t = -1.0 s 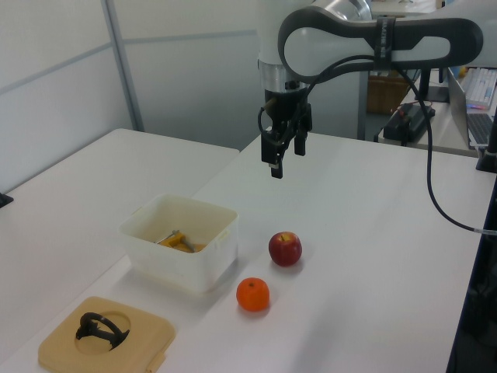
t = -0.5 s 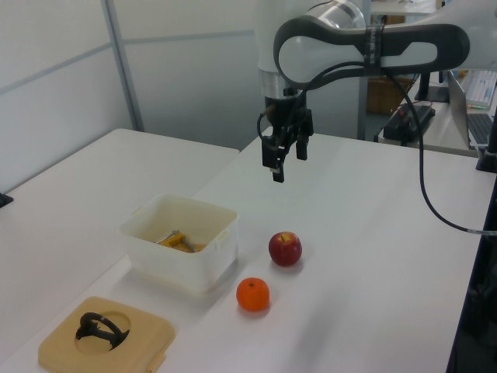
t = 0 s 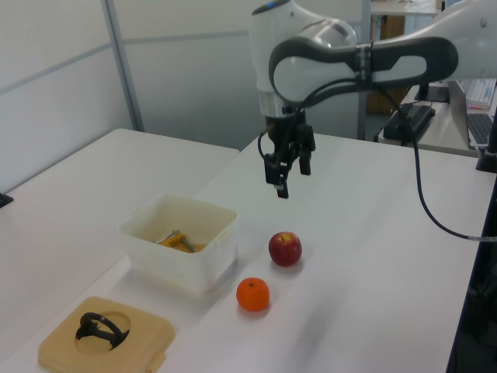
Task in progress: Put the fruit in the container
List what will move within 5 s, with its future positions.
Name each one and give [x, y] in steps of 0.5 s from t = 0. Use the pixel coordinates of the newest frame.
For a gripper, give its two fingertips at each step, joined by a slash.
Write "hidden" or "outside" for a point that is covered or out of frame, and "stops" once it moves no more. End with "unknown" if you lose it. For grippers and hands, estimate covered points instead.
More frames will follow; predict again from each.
red apple: [285, 249] [285, 249] [285, 249] [286, 247] [271, 213] [234, 180] [205, 202] [212, 237] stops
orange fruit: [253, 295] [253, 295] [253, 295] [253, 295] [253, 295] [253, 295] [253, 295] [253, 295] [252, 294] [250, 293] [229, 251]
gripper: [305, 175]/[284, 197] [300, 212]/[279, 233] [302, 227]/[283, 249] [297, 237]/[281, 256] [287, 202]/[269, 220] [242, 167]/[223, 184] [217, 180]/[194, 197] [236, 227]/[215, 252] [267, 271]/[250, 300] [262, 285]/[246, 313] [241, 251]/[225, 272]

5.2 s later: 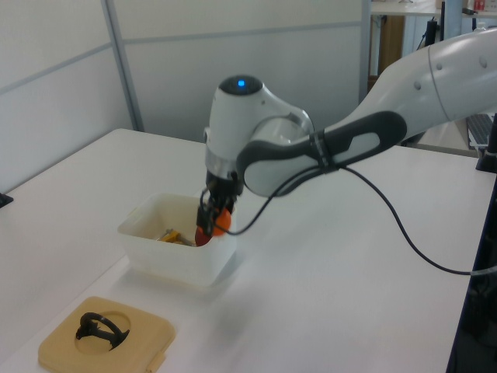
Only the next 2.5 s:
orange fruit: [214, 220] [196, 206] [191, 256] hidden hidden hidden
gripper: [227, 215]/[209, 235] [208, 200]/[189, 217] [208, 201]/[186, 222] [272, 184]/[249, 208] [311, 161]/[286, 184] [314, 160]/[289, 181]

